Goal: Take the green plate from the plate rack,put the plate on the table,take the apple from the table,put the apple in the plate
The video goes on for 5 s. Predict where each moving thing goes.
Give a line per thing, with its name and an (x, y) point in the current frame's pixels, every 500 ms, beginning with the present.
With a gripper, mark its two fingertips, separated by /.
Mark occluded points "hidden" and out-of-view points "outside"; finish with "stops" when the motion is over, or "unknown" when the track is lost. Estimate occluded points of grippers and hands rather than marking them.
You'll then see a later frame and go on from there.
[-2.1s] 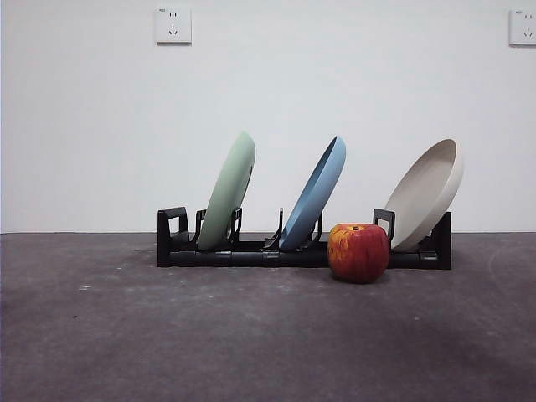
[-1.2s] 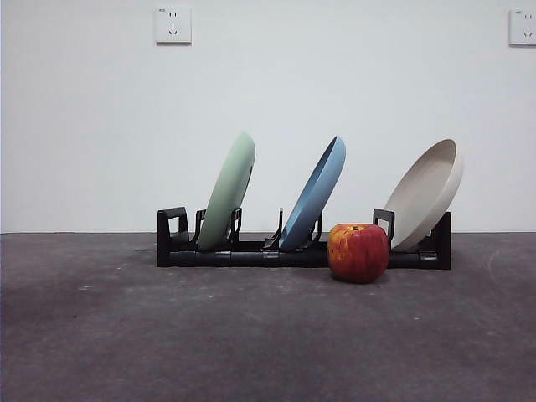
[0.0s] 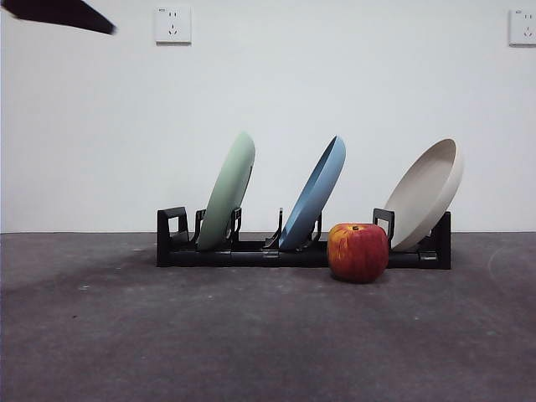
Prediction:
green plate: (227, 191) (227, 191) (227, 191) (226, 189) (220, 147) (216, 92) (225, 148) (235, 290) (239, 303) stops
left gripper: (115, 32)/(152, 0) (199, 124)/(247, 104) (220, 169)/(258, 157) (234, 163)/(248, 163) (226, 113)/(240, 115) (227, 59)/(241, 64) (242, 129)/(256, 141) (249, 288)/(264, 310) (248, 250)/(288, 284) (265, 96)/(318, 90) outside

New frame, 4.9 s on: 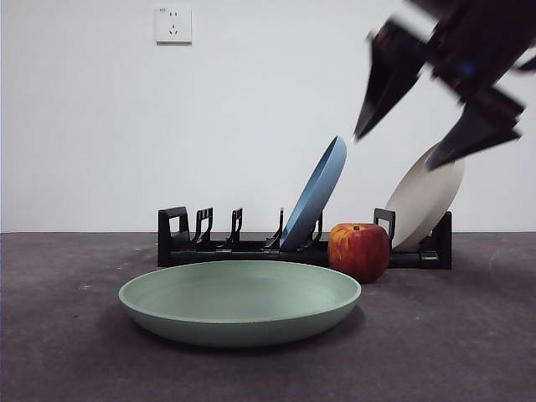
red apple: (358, 253) (358, 253) (359, 253) (334, 257) (268, 267) (240, 271) stops
right gripper: (354, 140)/(428, 168) (331, 217)/(400, 228) (329, 252)/(392, 255) (304, 255)/(366, 253) (233, 268)/(304, 259) (202, 279)/(280, 268) (211, 194)/(300, 203) (465, 62)/(531, 98) outside outside outside

